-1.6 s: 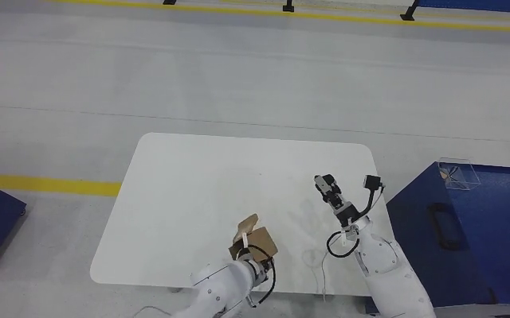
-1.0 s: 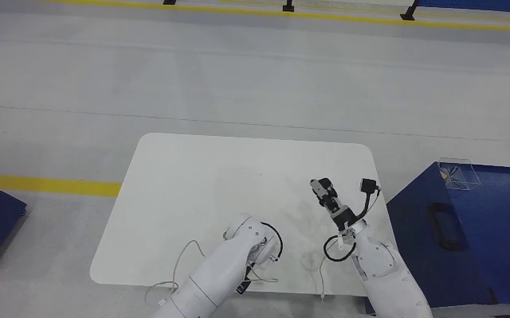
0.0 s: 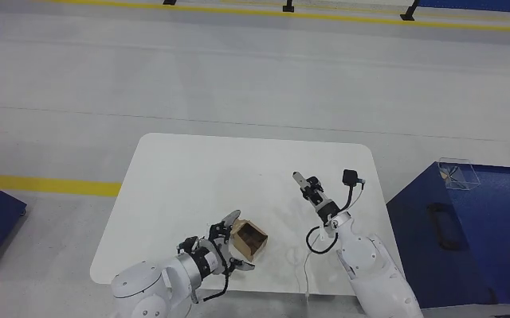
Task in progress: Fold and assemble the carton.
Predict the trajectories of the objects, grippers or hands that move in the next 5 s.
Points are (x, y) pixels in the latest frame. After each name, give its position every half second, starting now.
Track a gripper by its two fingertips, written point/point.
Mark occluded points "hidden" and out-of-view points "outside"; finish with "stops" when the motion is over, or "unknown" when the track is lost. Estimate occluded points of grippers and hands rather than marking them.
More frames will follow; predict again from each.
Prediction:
small brown cardboard carton: (247, 238) (247, 238) (247, 238) (247, 237) (246, 235) (241, 232) (236, 229) stops
robot's left gripper: (250, 261)/(236, 208) (235, 262)/(229, 211) (216, 292)/(240, 251) (222, 276)/(243, 236) (230, 273)/(249, 232) (232, 264)/(243, 217) (232, 264)/(243, 218) (233, 265)/(243, 219) (234, 254)/(232, 211) (226, 247)/(212, 217) (228, 247)/(213, 219)
robot's right gripper: (294, 173)/(306, 181) (280, 183)/(299, 188) (252, 217)/(286, 206) (249, 226)/(282, 212) (247, 218)/(280, 205) (266, 242)/(296, 221) (259, 232)/(292, 215) (249, 213)/(283, 202) (249, 200)/(284, 191) (238, 207)/(276, 189) (232, 212)/(268, 191)

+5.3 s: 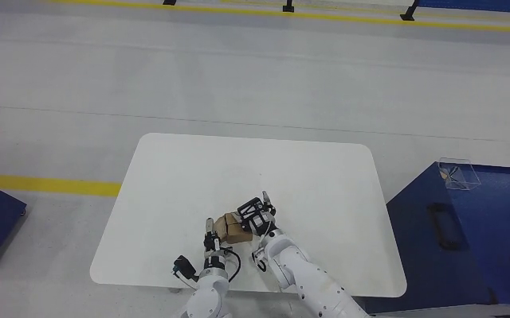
small brown cardboard carton: (234, 228) (233, 227) (232, 227) (230, 226) (230, 225) (228, 223) (228, 221) (230, 221) (228, 219) (226, 216) (234, 217)
robot's left gripper: (224, 246)/(208, 218) (213, 239)/(194, 215) (206, 230)/(185, 212) (217, 235)/(196, 212) (215, 238)/(195, 211) (208, 229)/(186, 207) (212, 221)/(189, 206) (217, 232)/(194, 208) (213, 226)/(190, 202) (213, 218)/(185, 197) (216, 210)/(185, 193)

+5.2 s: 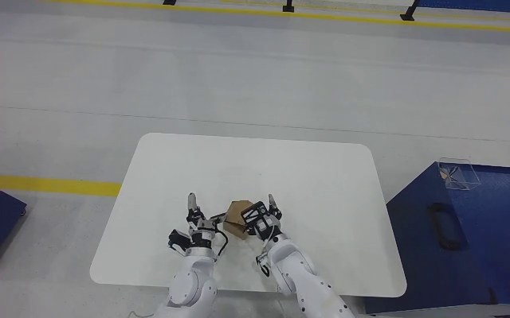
small brown cardboard carton: (240, 219) (254, 221) (259, 223) stops
robot's left gripper: (219, 211)/(189, 194) (235, 220)/(209, 197) (241, 225)/(221, 197) (236, 224)/(219, 196) (234, 235)/(250, 208) (247, 233)/(258, 213) (254, 232)/(262, 217) stops
robot's right gripper: (236, 217)/(273, 196) (266, 205)/(306, 190) (280, 198)/(321, 190) (284, 197)/(326, 192) (283, 198)/(324, 193) (276, 198)/(317, 191) (273, 201)/(313, 192) (267, 205)/(306, 194) (268, 207)/(306, 195) (269, 205)/(307, 196) (265, 208)/(302, 197)

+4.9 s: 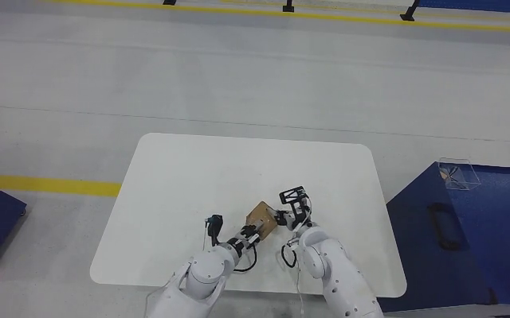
small brown cardboard carton: (261, 220) (263, 219) (259, 222) (258, 223) (258, 224) (258, 224) hidden hidden hidden hidden (250, 230)
robot's left gripper: (255, 233)/(262, 219) (245, 220)/(263, 207) (239, 211)/(265, 209) (234, 216)/(263, 251) (239, 215)/(267, 247) (250, 216)/(269, 238) (243, 204)/(269, 226) (227, 232)/(252, 250) (236, 200)/(277, 226) (245, 203)/(261, 213) (248, 221)/(248, 221)
robot's right gripper: (266, 209)/(303, 198) (275, 197)/(312, 192) (259, 204)/(293, 191) (260, 204)/(294, 192) (258, 208)/(292, 195) (261, 206)/(295, 195) (288, 191)/(321, 192) (285, 200)/(319, 199) (283, 203)/(317, 202) stops

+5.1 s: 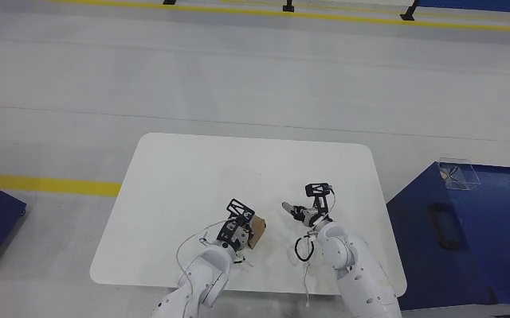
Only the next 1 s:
robot's left gripper: (250, 216)/(251, 216) (249, 220)/(250, 220) (245, 198)/(248, 199)

